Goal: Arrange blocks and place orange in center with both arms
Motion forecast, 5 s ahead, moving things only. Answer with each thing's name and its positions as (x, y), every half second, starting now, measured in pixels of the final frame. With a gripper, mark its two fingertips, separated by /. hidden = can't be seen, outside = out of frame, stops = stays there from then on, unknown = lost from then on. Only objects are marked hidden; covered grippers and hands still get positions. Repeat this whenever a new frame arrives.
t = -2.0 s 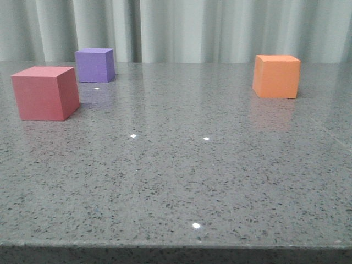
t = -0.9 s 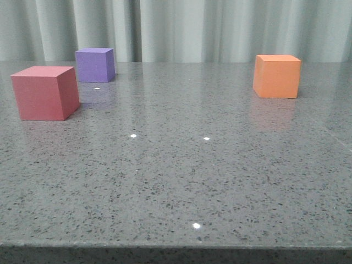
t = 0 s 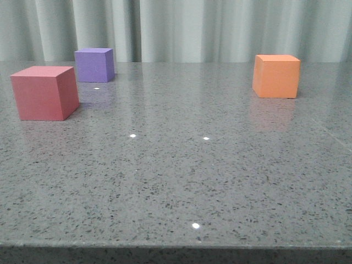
orange block: (277, 76) (277, 76) (278, 76) (279, 76) (279, 75) (268, 73) (210, 61) (172, 67) (168, 75) stops
right gripper: outside outside (261, 19)/(310, 28) (261, 38)/(308, 42) (260, 57)/(305, 56) (248, 69)/(291, 66) (190, 58)/(230, 60) (152, 64)/(190, 68) (146, 57)/(191, 64) (145, 40)/(195, 48) outside

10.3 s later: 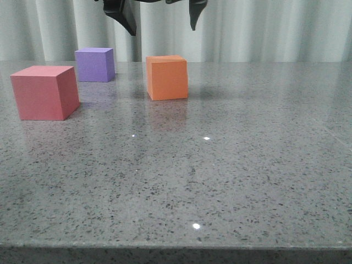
orange block: (167, 78) (167, 78) (167, 78) (141, 50) (115, 23) (82, 20) (72, 46) (80, 62) (84, 69) (84, 74) (83, 74)
left gripper: (134, 36)/(194, 30) (136, 57)/(193, 54) (138, 79)/(193, 78) (116, 48)/(165, 51) (94, 18)/(137, 24) (61, 13)/(103, 22) (52, 38)/(91, 48) (62, 54)/(98, 64) (67, 62)/(101, 71) (64, 67)/(105, 75) (50, 37)/(103, 40)

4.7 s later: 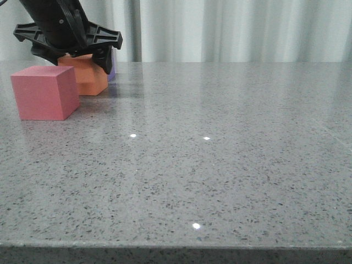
left gripper: (60, 67)/(109, 74) (44, 17)/(100, 17) outside outside outside outside outside outside outside outside outside

